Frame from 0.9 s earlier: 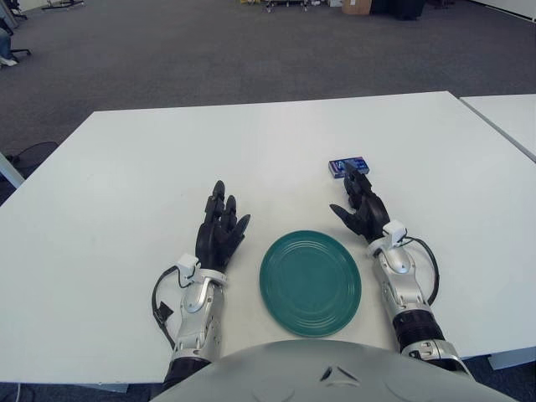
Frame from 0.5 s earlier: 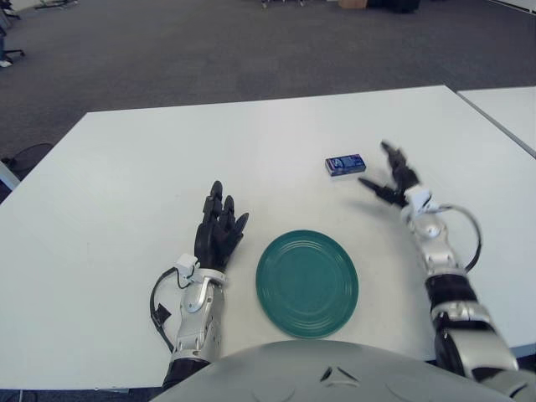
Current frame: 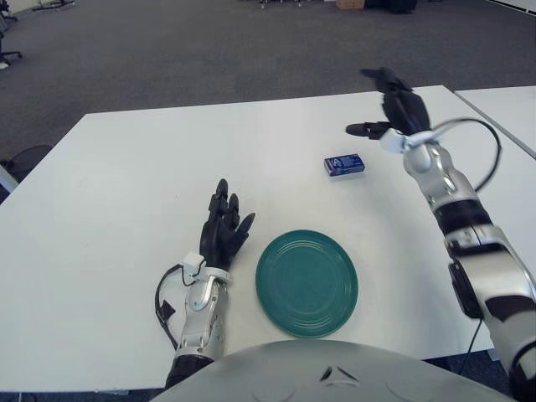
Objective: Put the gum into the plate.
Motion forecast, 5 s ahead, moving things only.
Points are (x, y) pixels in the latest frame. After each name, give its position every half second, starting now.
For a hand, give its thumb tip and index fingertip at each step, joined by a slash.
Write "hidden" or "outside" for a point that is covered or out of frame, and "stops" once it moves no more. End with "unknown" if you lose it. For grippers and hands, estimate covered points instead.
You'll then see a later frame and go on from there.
blue gum pack: (345, 165) (345, 165) (345, 165) (348, 165) (352, 164) (357, 164) (363, 163) (369, 173) (374, 177) (375, 177) (357, 168)
right robot hand: (347, 129)/(362, 72) (335, 158)/(332, 119) (335, 181)/(331, 143) (334, 191)/(331, 158) (337, 191)/(336, 161) (342, 190)/(341, 162) (346, 188)/(347, 162) (348, 190)/(353, 168) (348, 188)/(357, 170) (348, 187)/(359, 171) (331, 179)/(338, 162)

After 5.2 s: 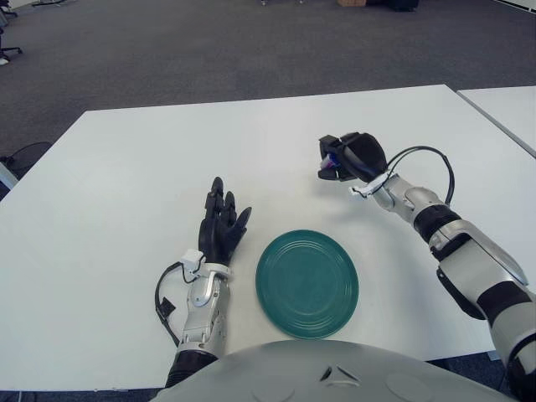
blue gum pack: (344, 162) (322, 191) (320, 222) (318, 254) (314, 271) stops
left robot hand: (250, 209)/(219, 178) (248, 209)/(216, 178) (247, 207)/(216, 177) (247, 205)/(216, 176) (240, 206)/(213, 176) (237, 223)/(212, 175) (233, 222)/(209, 177) (234, 223)/(210, 176) stops
right robot hand: (319, 174)/(324, 157) (304, 216)/(299, 192) (310, 251)/(295, 226) (317, 285)/(292, 261) (313, 302)/(284, 274) (313, 300)/(270, 264) (311, 296)/(256, 251) (328, 268)/(289, 219) (344, 241)/(321, 186) (360, 215)/(352, 158) (359, 204)/(359, 153)

